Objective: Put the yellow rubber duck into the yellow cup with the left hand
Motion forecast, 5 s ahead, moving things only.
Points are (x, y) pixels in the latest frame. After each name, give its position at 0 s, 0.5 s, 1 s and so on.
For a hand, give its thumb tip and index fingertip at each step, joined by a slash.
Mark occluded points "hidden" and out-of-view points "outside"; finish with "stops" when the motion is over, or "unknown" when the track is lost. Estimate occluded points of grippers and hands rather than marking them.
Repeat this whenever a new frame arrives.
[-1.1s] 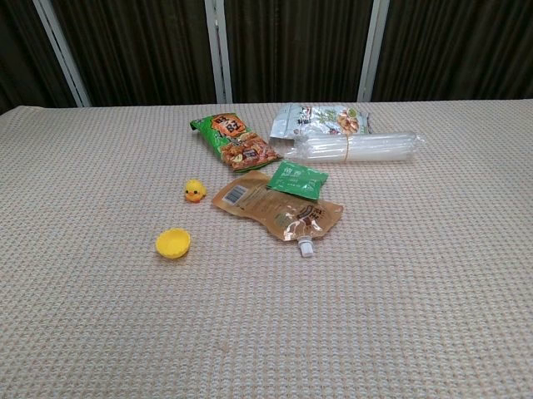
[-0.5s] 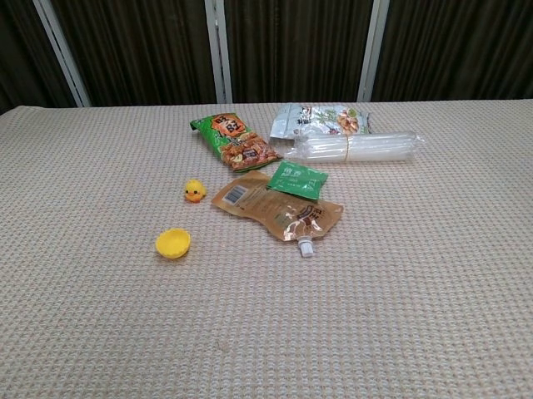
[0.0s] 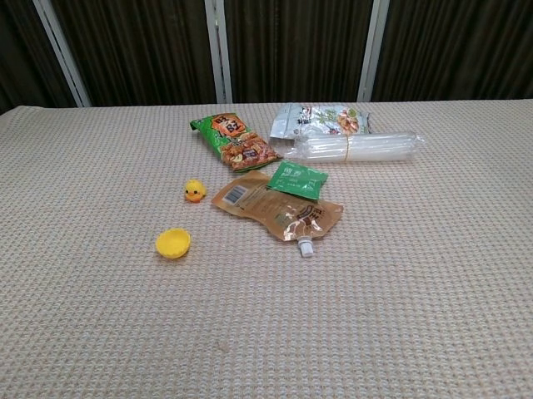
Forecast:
yellow rubber duck: (195, 191) (195, 191) (195, 191) (195, 191) (195, 191) (199, 186) (178, 195) (139, 214) (153, 228) (173, 234) (173, 240)
robot hand: outside outside (144, 184)/(160, 143) (178, 197)/(189, 167) (187, 203)/(194, 179) (194, 197)/(198, 175) (171, 207)/(178, 183) (128, 228)/(142, 202) (143, 241)/(155, 215) (162, 244)/(177, 220) (162, 241)/(190, 204)

